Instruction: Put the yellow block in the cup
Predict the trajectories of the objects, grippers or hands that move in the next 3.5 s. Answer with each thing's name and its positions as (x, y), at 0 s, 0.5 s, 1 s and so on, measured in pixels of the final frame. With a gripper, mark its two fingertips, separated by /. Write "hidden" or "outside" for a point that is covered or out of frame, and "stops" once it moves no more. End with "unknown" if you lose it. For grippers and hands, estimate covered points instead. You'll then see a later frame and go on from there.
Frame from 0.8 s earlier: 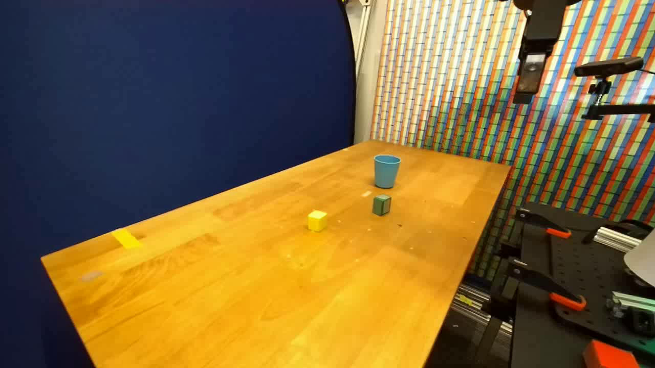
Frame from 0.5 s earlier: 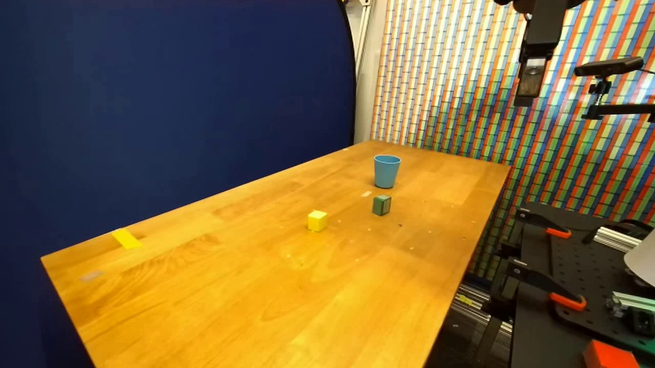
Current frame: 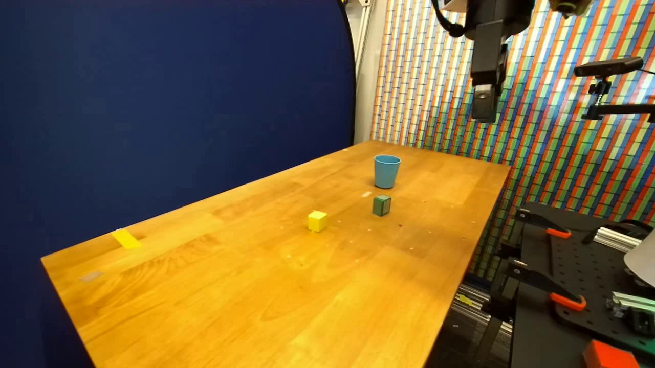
yellow block: (317, 221) (317, 221) (317, 221) (317, 221) (316, 220) (333, 176) (370, 148) (400, 136)
gripper: (487, 121)/(482, 118) (414, 158)/(395, 162) (354, 187)/(330, 197) (334, 204)/(308, 216) (322, 218)/(312, 223) (331, 174)/(319, 176) (386, 139)/(374, 140) (408, 134)/(396, 135)

